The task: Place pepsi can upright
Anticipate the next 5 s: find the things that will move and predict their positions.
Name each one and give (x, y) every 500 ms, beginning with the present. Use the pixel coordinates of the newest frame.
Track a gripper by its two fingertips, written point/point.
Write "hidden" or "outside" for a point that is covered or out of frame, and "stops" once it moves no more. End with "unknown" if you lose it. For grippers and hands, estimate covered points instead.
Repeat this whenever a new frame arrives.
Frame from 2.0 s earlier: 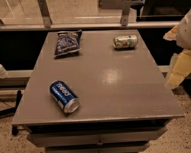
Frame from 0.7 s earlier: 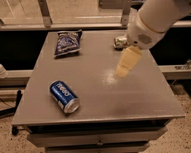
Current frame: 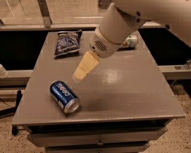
blue pepsi can: (64, 97) (64, 97) (64, 97) (64, 97) (64, 97) (64, 97) (64, 97) (66, 96) (71, 94) (76, 84) (81, 70)
robot gripper with yellow fingers: (76, 79)/(98, 45) (75, 78)/(99, 45) (66, 81)/(96, 52) (52, 85)/(90, 61) (39, 90)/(84, 71) (33, 101)/(78, 78) (34, 108)/(78, 81) (47, 105)/(77, 82) (59, 98)/(75, 84) (64, 87)/(80, 75) (69, 70)/(83, 60)

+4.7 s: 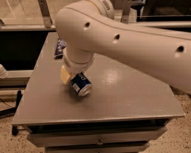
blue pepsi can: (78, 81) (82, 64) (81, 57) (77, 53) (75, 53) (80, 49) (79, 48) (77, 51) (79, 55) (81, 59) (84, 61)
robot gripper with yellow fingers: (66, 83)/(81, 72) (70, 64)/(84, 55) (69, 54)/(80, 46) (64, 49)/(73, 42) (62, 48)/(70, 40) (68, 45)/(75, 37) (69, 47)/(77, 36) (67, 53)/(76, 38) (69, 59)/(76, 43) (72, 62)/(79, 46) (75, 63)/(82, 49)

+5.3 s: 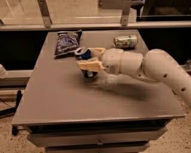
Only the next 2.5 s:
blue pepsi can: (86, 62) (88, 64) (91, 65) (93, 65) (95, 65) (96, 65)
robot gripper with yellow fingers: (78, 64)/(84, 51) (80, 66)/(87, 52) (83, 67)/(90, 53) (84, 72)/(96, 52) (86, 77)/(103, 50) (87, 80)/(107, 49)

